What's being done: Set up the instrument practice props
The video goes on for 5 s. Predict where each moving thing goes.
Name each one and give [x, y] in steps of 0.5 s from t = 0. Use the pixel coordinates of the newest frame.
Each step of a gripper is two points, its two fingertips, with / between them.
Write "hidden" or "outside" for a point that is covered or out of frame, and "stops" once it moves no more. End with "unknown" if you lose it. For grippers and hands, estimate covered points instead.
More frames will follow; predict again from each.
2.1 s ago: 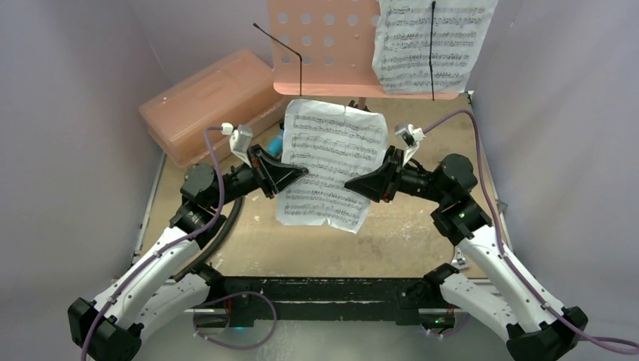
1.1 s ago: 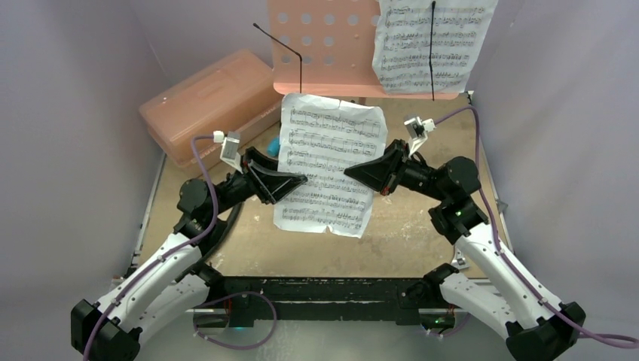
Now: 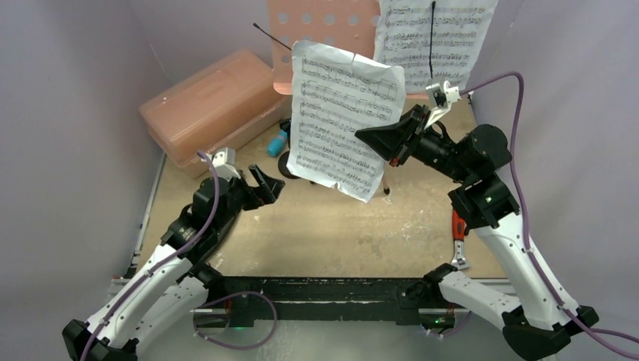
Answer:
sheet music page with torn edge: [345, 119] [360, 80] [386, 51] [396, 38] [388, 35] [375, 34] [359, 33] [345, 31] [333, 29] [321, 28] [311, 30]
left gripper: [286, 183]/[254, 166] [279, 150]/[254, 121] [284, 95]/[236, 74] [295, 56]/[235, 39] [306, 42]/[266, 31] [305, 41]/[300, 40] [305, 43]/[301, 41] [308, 44]/[304, 42] [310, 45]/[306, 43] stops
right gripper: [354, 134]/[357, 137] [367, 96]/[370, 99] [388, 65]/[391, 68] [397, 50]/[400, 53] [392, 45]/[395, 48] [383, 41]/[386, 44] [371, 36]/[374, 39] [361, 29]/[364, 32] [352, 23]/[355, 26] [342, 20]/[345, 23] [334, 19]/[337, 22]

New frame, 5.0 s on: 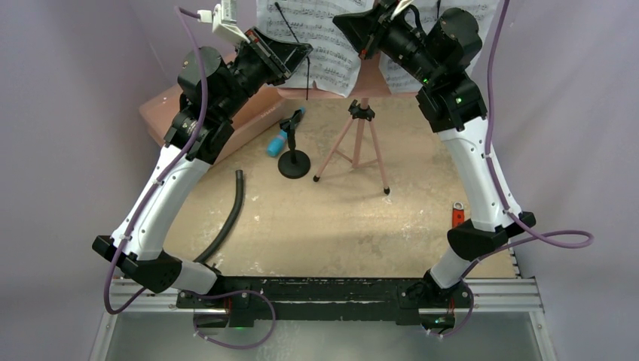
sheet music page with torn edge: [310, 30] [309, 31] [307, 33] [305, 33] [302, 34] [296, 37] [287, 43] [283, 42] [283, 42] [283, 42] [291, 41]
left gripper: [313, 47]/[309, 45] [312, 46]/[308, 44] [312, 46]/[308, 44] [313, 46]/[309, 44] [315, 46]/[311, 44] [314, 47]/[310, 45] [311, 49]/[307, 47] [307, 48]/[303, 46] [303, 47]/[299, 45] [300, 47]/[296, 45] [298, 46]/[294, 43]
right gripper: [333, 19]/[336, 22] [337, 20]/[340, 23] [340, 22]/[343, 24] [344, 13]/[349, 13] [342, 10]/[348, 10] [344, 10]/[351, 7] [347, 12]/[358, 5] [345, 16]/[358, 6] [325, 22]/[338, 11] [320, 21]/[327, 16] [330, 18]/[334, 18]

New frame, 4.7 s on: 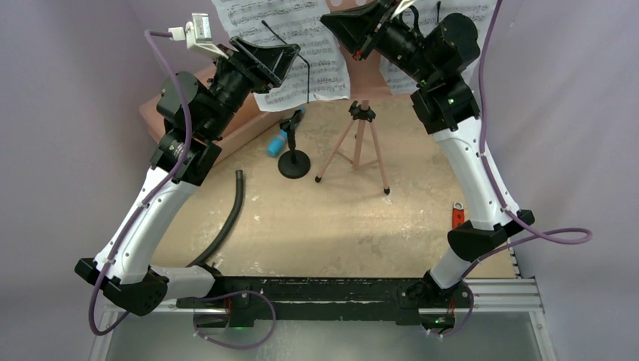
sheet music page with torn edge: [283, 42] [298, 40] [308, 41] [315, 40] [322, 37] [323, 37] [323, 37] [323, 37] [323, 37] [323, 37] [341, 30]
sheet music page: [437, 34] [437, 34] [437, 34] [437, 34] [437, 34] [437, 34] [437, 34] [437, 34] [437, 34] [437, 34] [455, 32]
left gripper: [300, 47]/[296, 45] [297, 45]/[293, 42] [297, 45]/[293, 42] [295, 46]/[291, 44] [293, 46]/[289, 44] [285, 49]/[237, 47] [280, 78]/[224, 70] [278, 126]/[241, 109] [282, 152]/[263, 129] [296, 141]/[290, 118] [304, 131]/[303, 104]
right gripper: [321, 19]/[326, 17] [337, 17]/[340, 19] [351, 21]/[354, 23] [362, 20]/[365, 22] [368, 16]/[373, 15] [376, 21]/[398, 14] [380, 58]/[408, 45] [380, 118]/[408, 101] [375, 167]/[403, 150] [368, 186]/[396, 174] [369, 186]/[397, 175]

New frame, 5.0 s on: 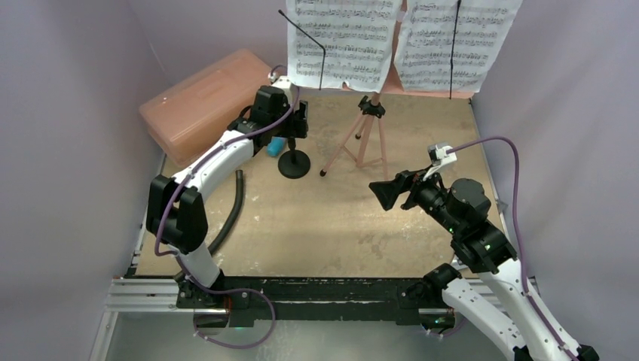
sheet music page with torn edge: [342, 30] [318, 41] stops
sheet music page: [456, 32] [435, 42] stops
pink tripod music stand: [384, 74] [368, 82] stops
black microphone stand: [293, 148] [293, 148] [290, 153] [285, 165] [286, 187] [300, 212] [320, 230] [328, 235] stops
left gripper: [305, 131]/[304, 103] [303, 132]/[303, 110] [296, 141]/[296, 121] [289, 151]/[287, 133] [285, 173]/[277, 152] [302, 196]/[292, 174] [329, 218]/[327, 196] [338, 226]/[340, 207] [340, 222]/[343, 201] [339, 181]/[318, 169] [322, 156]/[304, 144]
right gripper: [369, 185]/[397, 175] [367, 184]/[398, 172] [365, 184]/[396, 170] [363, 183]/[392, 168] [361, 182]/[390, 166] [361, 182]/[390, 166] [361, 182]/[390, 166] [361, 182]/[390, 166] [361, 182]/[390, 166] [363, 176]/[392, 164] [368, 176]/[396, 160]

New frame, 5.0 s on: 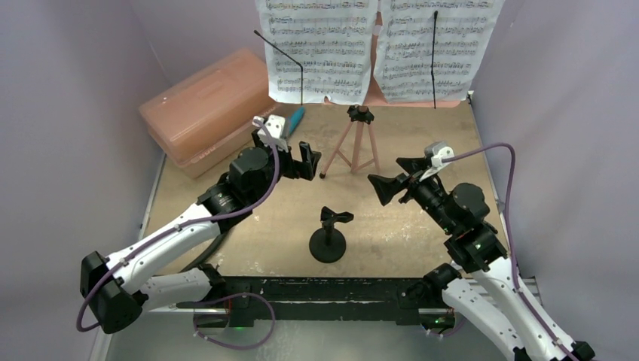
sheet music page with torn edge: [318, 41] [318, 41] [318, 41] [318, 41] [318, 41] [318, 41] [318, 41] [317, 40] [317, 38] [320, 27] [319, 24]
sheet music page: [435, 41] [435, 41] [435, 41] [435, 41] [435, 41] [435, 41] [435, 41] [434, 40] [432, 37] [432, 24] [432, 17]
pink tripod music stand: [367, 82] [367, 82] [367, 82] [367, 82] [367, 82] [367, 82] [367, 82] [366, 81] [366, 78] [368, 68] [369, 64]
left gripper: [321, 155]/[304, 143] [333, 158]/[322, 144] [346, 156]/[334, 149] [348, 152]/[338, 149] [347, 144]/[340, 142] [346, 143]/[340, 140] [345, 143]/[340, 140] [345, 142]/[340, 139] [344, 140]/[339, 137] [342, 137]/[337, 134] [344, 132]/[339, 129]
right gripper: [368, 177]/[396, 160] [368, 168]/[399, 152] [358, 147]/[389, 132] [355, 127]/[386, 114] [353, 119]/[383, 108] [352, 113]/[379, 108] [351, 109]/[375, 106] [355, 108]/[371, 104] [359, 104]/[369, 100] [362, 89]/[372, 86] [364, 83]/[374, 80]

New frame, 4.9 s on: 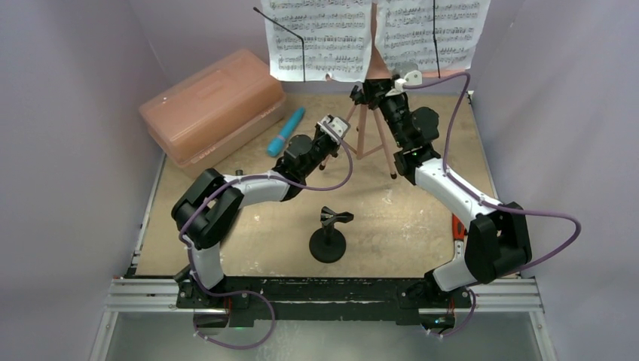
sheet music page with torn edge: [318, 25] [323, 21] [330, 19] [344, 20] [351, 20] [345, 22] stops
sheet music page: [431, 18] [436, 14] [445, 13] [457, 16] [460, 15] [454, 15] stops
pink tripod music stand: [368, 64] [375, 63] [382, 64] [390, 66] stops
left gripper: [343, 133]/[338, 130] [348, 131]/[343, 127] [353, 129]/[348, 125] [357, 132]/[352, 128] [359, 133]/[354, 129] [355, 130]/[346, 123] [351, 132]/[317, 113] [329, 135]/[292, 119] [308, 138]/[267, 126] [301, 136]/[264, 124] [298, 138]/[268, 126]
right gripper: [363, 84]/[373, 81] [369, 79]/[379, 76] [376, 77]/[386, 74] [382, 79]/[393, 76] [387, 79]/[412, 73] [389, 86]/[421, 79] [385, 104]/[415, 99] [382, 116]/[410, 111] [379, 129]/[405, 124] [378, 138]/[403, 130] [378, 145]/[403, 134]

